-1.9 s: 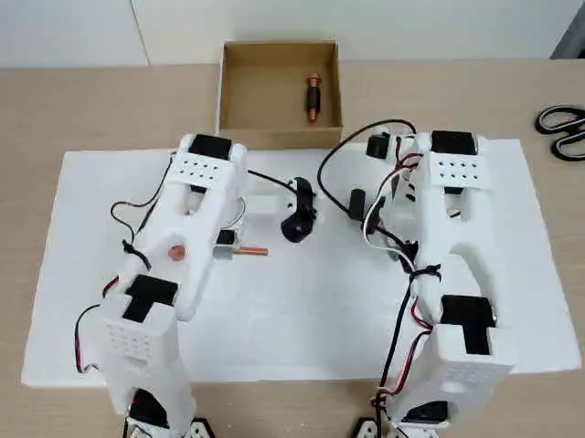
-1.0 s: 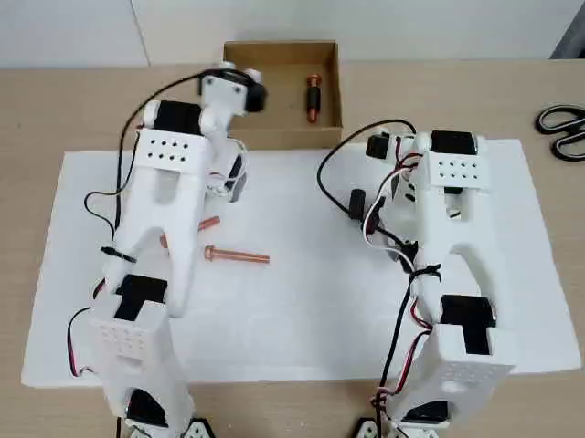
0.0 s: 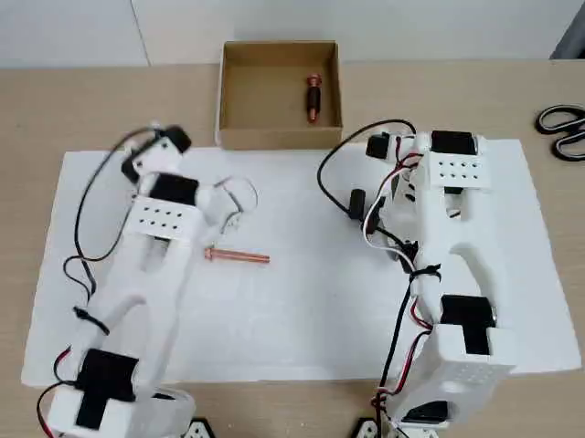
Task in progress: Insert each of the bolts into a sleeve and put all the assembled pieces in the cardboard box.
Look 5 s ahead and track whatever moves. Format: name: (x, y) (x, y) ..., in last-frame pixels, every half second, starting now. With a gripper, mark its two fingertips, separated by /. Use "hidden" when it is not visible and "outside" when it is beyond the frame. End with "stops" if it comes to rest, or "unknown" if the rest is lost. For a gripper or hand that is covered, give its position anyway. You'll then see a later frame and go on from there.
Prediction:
copper bolt: (237, 255) (236, 259) (234, 258) (227, 242) (235, 220) (248, 201) (258, 163) (279, 153) (302, 180) (307, 199) (306, 210)
left gripper: (206, 242)/(227, 226) (211, 254)/(230, 239) (216, 259)/(233, 246) (219, 233)/(234, 230) (227, 208)/(243, 208) (239, 187)/(255, 186) (247, 156)/(268, 155) (269, 153)/(291, 152) (292, 180)/(312, 180) (297, 199)/(317, 199) (296, 210)/(316, 211)
right gripper: (409, 235)/(392, 239) (409, 235)/(392, 239) (409, 235)/(392, 239) (409, 235)/(392, 239) (420, 239)/(402, 244) (395, 255)/(375, 262) (373, 256)/(353, 263) (347, 260)/(326, 268) (332, 262)/(311, 271) stops

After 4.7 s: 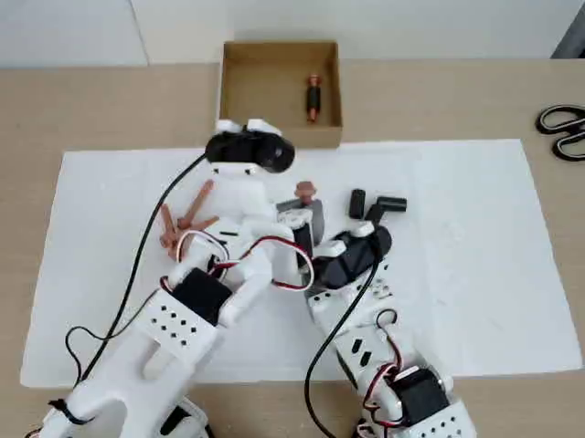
copper bolt: (305, 203) (307, 215) (308, 228) (309, 240) (312, 249) hidden (346, 254) (376, 206) hidden hidden hidden
left gripper: (295, 203)/(315, 203) (297, 216)/(317, 216) (298, 229)/(318, 229) (299, 241)/(319, 242) (300, 248)/(320, 251) (291, 246)/(320, 249) (225, 221)/(263, 218) (165, 229)/(194, 221) (154, 232)/(176, 225) (155, 234)/(173, 228) (157, 238)/(175, 233)
right gripper: (331, 261)/(311, 270) (330, 261)/(310, 270) (330, 261)/(309, 270) (329, 261)/(309, 270) (329, 262)/(309, 271) (331, 261)/(311, 270) (352, 257)/(331, 264) (387, 209)/(366, 213) (362, 122)/(342, 124) (327, 75)/(309, 77) (306, 83)/(287, 86)

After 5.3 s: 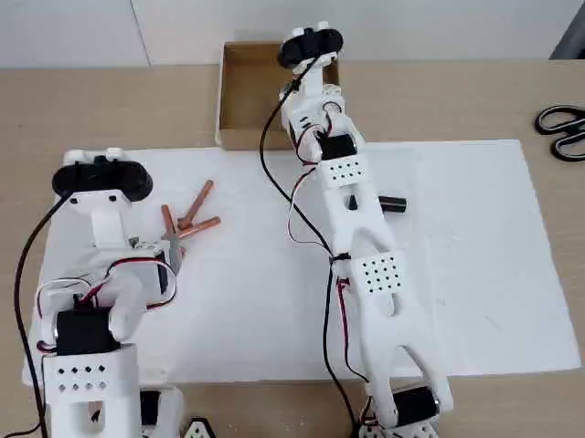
copper bolt: hidden (279, 104) (261, 108) (252, 110) (243, 111) stops
black sleeve: hidden (282, 112) (265, 116) (256, 118) (247, 120) stops
black sleeve: (356, 203) (356, 203) (356, 203) (356, 203) (356, 203) (356, 204) (355, 205) (352, 205) (344, 203) (337, 201) (334, 201)
right gripper: (308, 89)/(286, 94) (311, 78)/(284, 83) (393, 83)/(365, 85) (399, 123)/(373, 122) (405, 164)/(381, 159) (400, 185)/(377, 178) (388, 193)/(365, 187) (379, 200)/(355, 194) (381, 204)/(353, 197) (384, 208)/(351, 200) (391, 209)/(362, 204)

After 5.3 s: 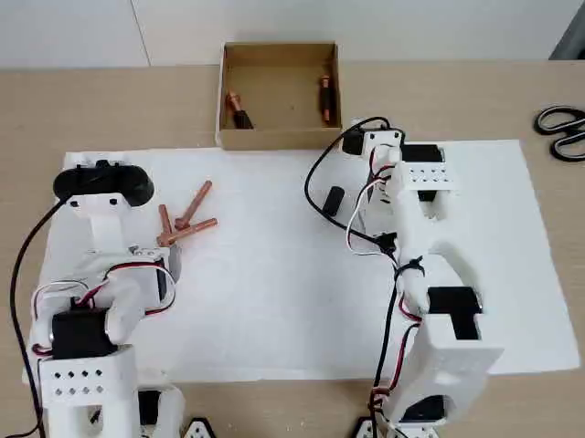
copper bolt: (194, 204) (194, 204) (194, 204) (194, 204) (194, 204) (194, 204) (194, 204) (194, 204) (192, 201) (198, 175) hidden
left gripper: (158, 247)/(176, 244) (158, 247)/(176, 244) (156, 248)/(174, 244) (154, 248)/(173, 244) (151, 245)/(171, 241) (156, 207)/(177, 203) (180, 198)/(202, 198) (186, 198)/(209, 200) (187, 191)/(202, 194) (194, 170)/(208, 176) (193, 200)/(200, 212)
right gripper: (388, 216)/(362, 214) (384, 217)/(367, 218) (387, 213)/(370, 214) (391, 209)/(373, 210) (394, 205)/(377, 206) stops

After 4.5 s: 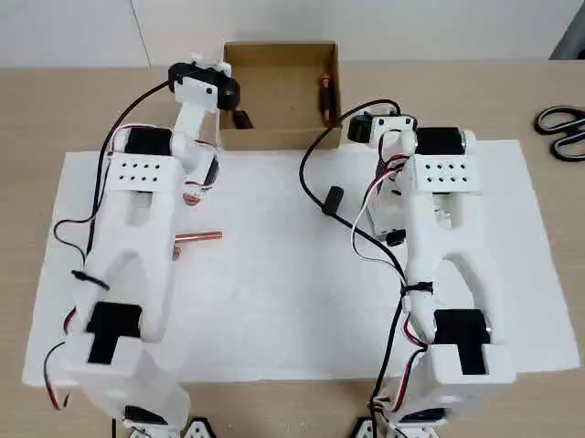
copper bolt: (198, 175) hidden (202, 248) (211, 267) (220, 284) (227, 296) (229, 298) (229, 298) (229, 298) (229, 298) (228, 305)
left gripper: (194, 168)/(208, 173) (193, 198)/(201, 210) (204, 233)/(204, 248) (212, 260)/(210, 277) (216, 260)/(217, 279) (221, 243)/(226, 267) (233, 249)/(258, 251) (225, 262)/(254, 250) (211, 287)/(236, 271) (206, 305)/(229, 287) (209, 311)/(226, 295)

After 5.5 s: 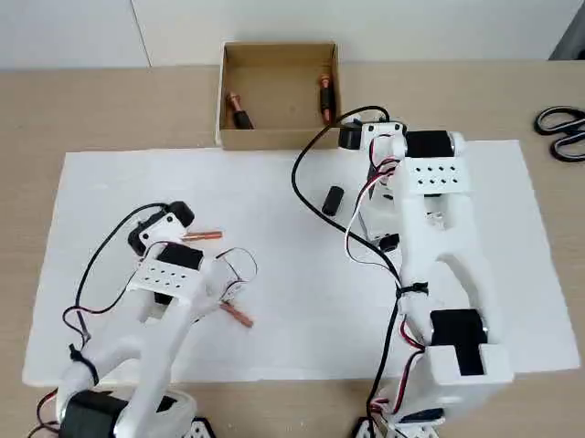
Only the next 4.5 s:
copper bolt: (227, 308) (235, 301) (214, 283) (203, 276) (207, 282) (207, 282) (205, 280) (200, 261) (184, 227) (207, 141)
left gripper: (214, 308)/(226, 296) (224, 294)/(239, 287) (207, 273)/(223, 275) (199, 266)/(215, 274) (201, 274)/(218, 283) (203, 274)/(218, 282) (203, 269)/(217, 277) (198, 249)/(212, 256) (180, 214)/(196, 220) (197, 140)/(219, 140)
right gripper: (388, 208)/(370, 210) (388, 208)/(370, 210) (388, 208)/(370, 210) (388, 208)/(370, 210) (388, 208)/(370, 210) (388, 208)/(370, 210) (388, 208)/(370, 210) (390, 204)/(373, 206) (405, 185)/(386, 189) (413, 203)/(388, 206)

